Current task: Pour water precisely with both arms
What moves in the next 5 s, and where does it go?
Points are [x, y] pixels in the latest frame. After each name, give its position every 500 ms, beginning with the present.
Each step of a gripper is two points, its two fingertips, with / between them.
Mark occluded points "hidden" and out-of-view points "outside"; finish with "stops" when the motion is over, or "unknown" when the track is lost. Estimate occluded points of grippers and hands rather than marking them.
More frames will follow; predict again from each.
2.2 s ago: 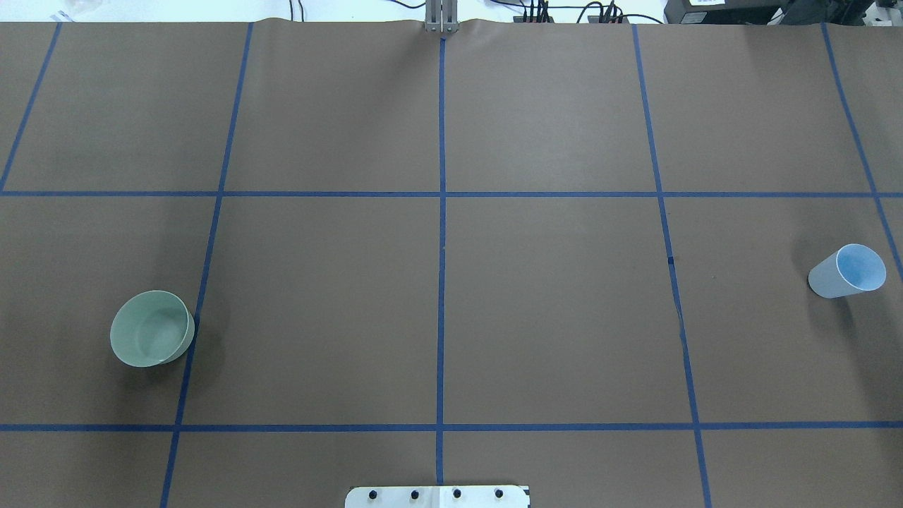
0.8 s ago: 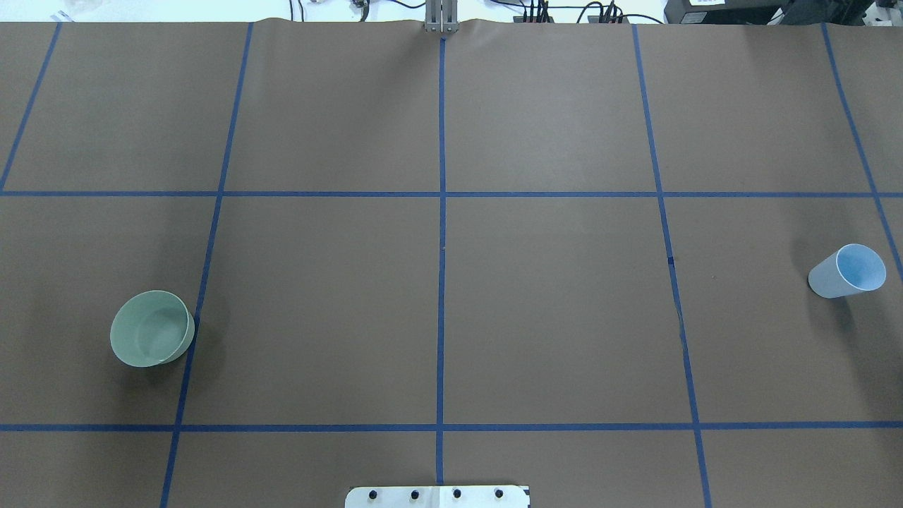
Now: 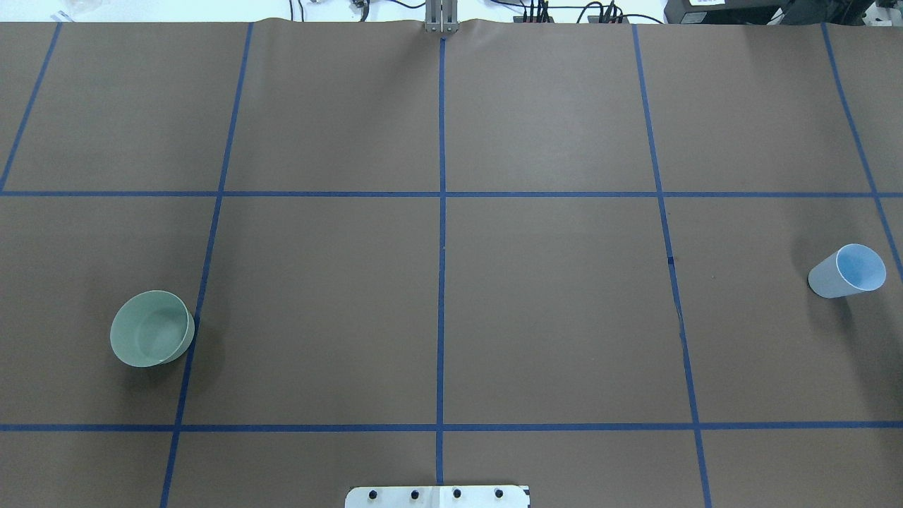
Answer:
pale green bowl: [152, 329] [152, 329] [152, 329] [152, 329] [154, 329] [162, 332] [170, 335] [251, 307] [360, 268] [424, 257] [437, 265]
robot's left gripper: outside outside [6, 230]/[48, 239] [60, 282]/[108, 288] [87, 307]/[135, 315] [113, 325]/[139, 331] [137, 329]/[138, 329] [217, 296]/[219, 296] [341, 253]/[343, 253] [398, 253]/[399, 253] [403, 263]/[413, 264]

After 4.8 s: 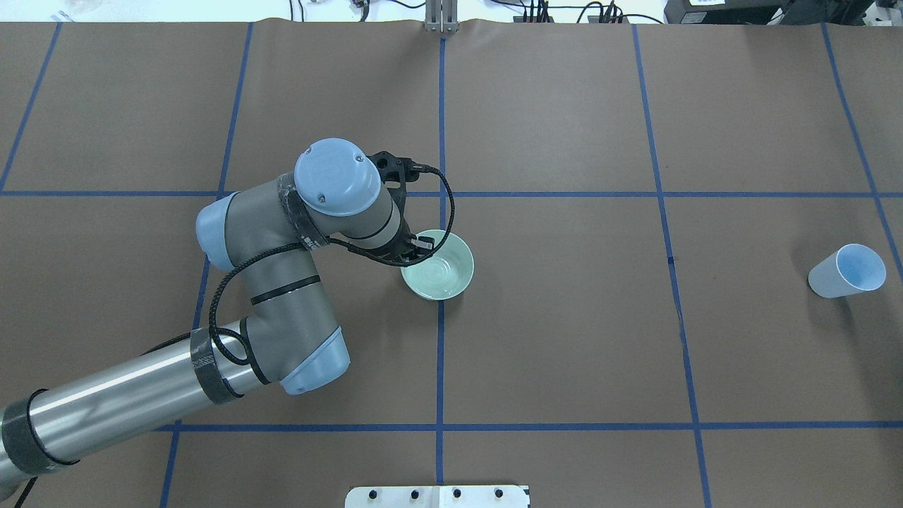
robot's left gripper: [405, 261]/[406, 261] [391, 255]/[423, 257] [281, 224]/[337, 236] [89, 165]/[143, 193] outside outside outside outside outside stops
robot's right gripper: outside outside outside outside [877, 204]/outside [860, 239]/outside [835, 262]/[894, 283] [823, 276]/[880, 300] [812, 267]/[866, 292] [822, 266]/[875, 291] [815, 264]/[868, 288]

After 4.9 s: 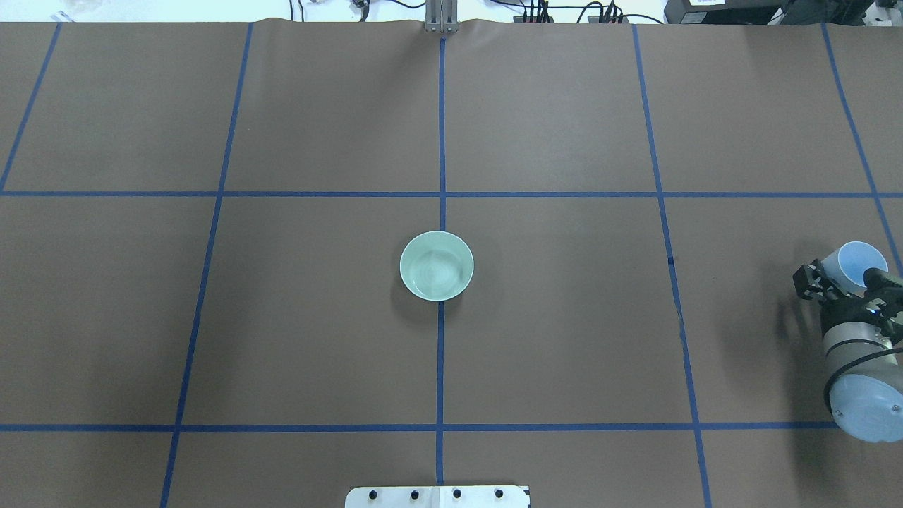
light blue cup: [851, 268] [859, 267] [863, 255] [841, 230] [758, 231] [674, 232] [590, 233] [531, 235] [486, 241] [480, 252] [481, 266]
robot's right gripper: [815, 264]/[868, 288] [826, 262]/[866, 279] [832, 250]/[872, 267] [803, 229]/[844, 238] [736, 224]/[776, 217] [637, 231]/[670, 213] [563, 256]/[589, 231] [513, 259]/[541, 235] [476, 263]/[504, 237] [470, 273]/[499, 245] [469, 288]/[500, 259]

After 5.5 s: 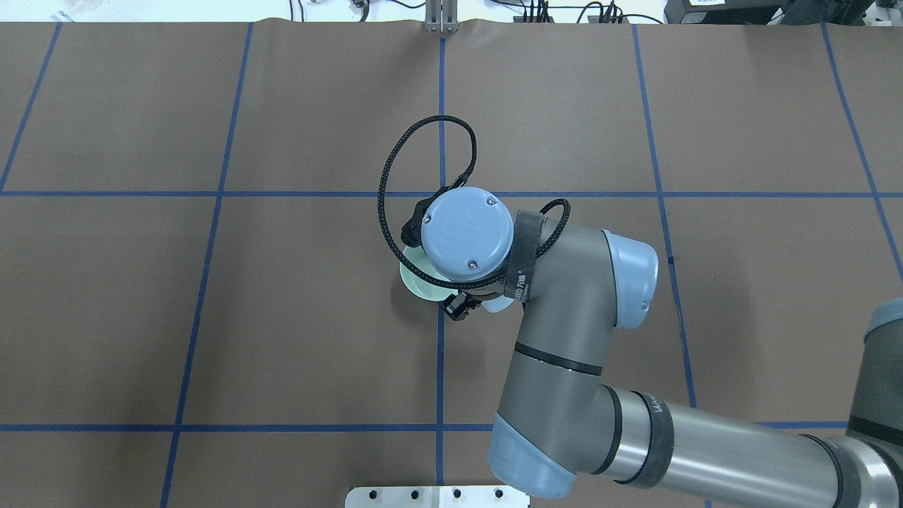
light blue cup: [483, 279] hidden hidden [473, 284] [461, 284] [460, 283] [455, 278] hidden [498, 244] [520, 221] [575, 183]
robot's right gripper: [474, 301]/[503, 270] [466, 303]/[494, 271] [470, 305]/[499, 271] [464, 304]/[492, 269] [452, 303]/[479, 267] [452, 304]/[479, 268] [450, 302]/[478, 266] [439, 285]/[471, 251] [459, 268]/[499, 240] [498, 239]/[543, 220] [546, 201]/[592, 189]

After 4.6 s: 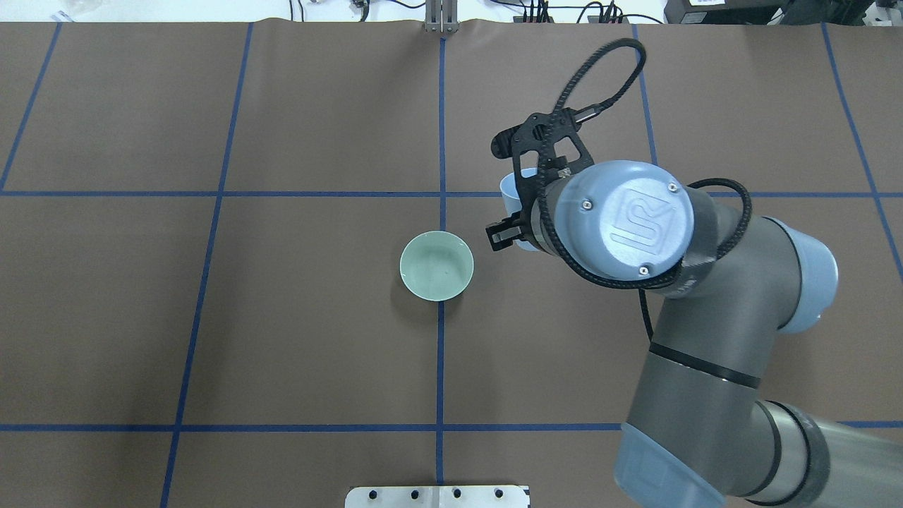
light blue cup: [532, 209] [598, 183] [687, 200] [726, 210] [749, 222] [753, 233] stops
robot's left gripper: outside outside outside outside outside outside outside outside outside outside outside/[9, 129]
robot's right gripper: [509, 227]/[555, 210] [568, 200]/[614, 190] [651, 214]/[691, 207] [697, 221]/[735, 213] [725, 235]/[760, 224] [724, 236]/[770, 222] [739, 212]/[788, 198] [766, 181]/[815, 168] [816, 160]/[865, 152] [879, 155]/outside outside

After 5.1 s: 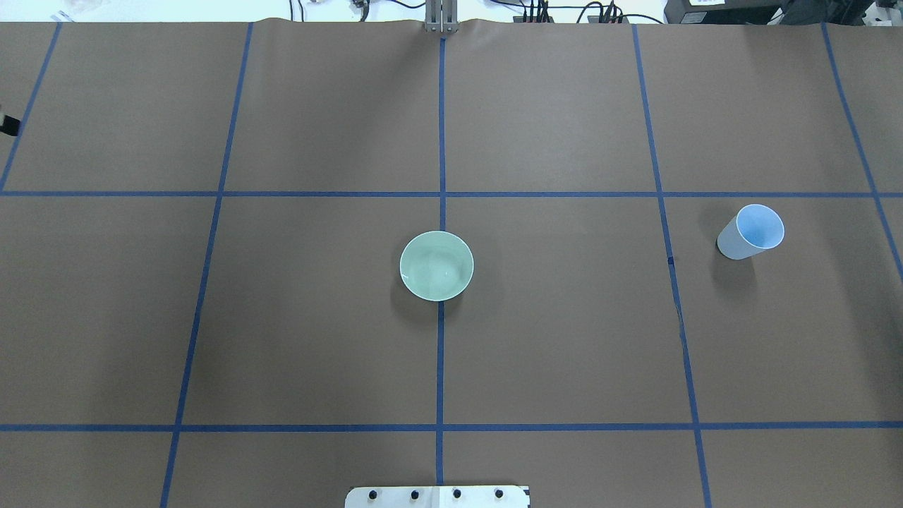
pale green bowl: [436, 265] [436, 265] [436, 265] [436, 265] [436, 265] [437, 266] [438, 269] [416, 262] [323, 246] [202, 227] [120, 221]
robot's left gripper: outside/[23, 131] [110, 150]/[160, 155] [245, 199]/[297, 197] [335, 227]/[387, 219] [366, 258]/[417, 251] [389, 273]/[414, 271] [405, 274]/[406, 274] [396, 266]/[397, 266] [295, 242]/[296, 242] [174, 216]/[175, 217] [92, 208]/[93, 208]

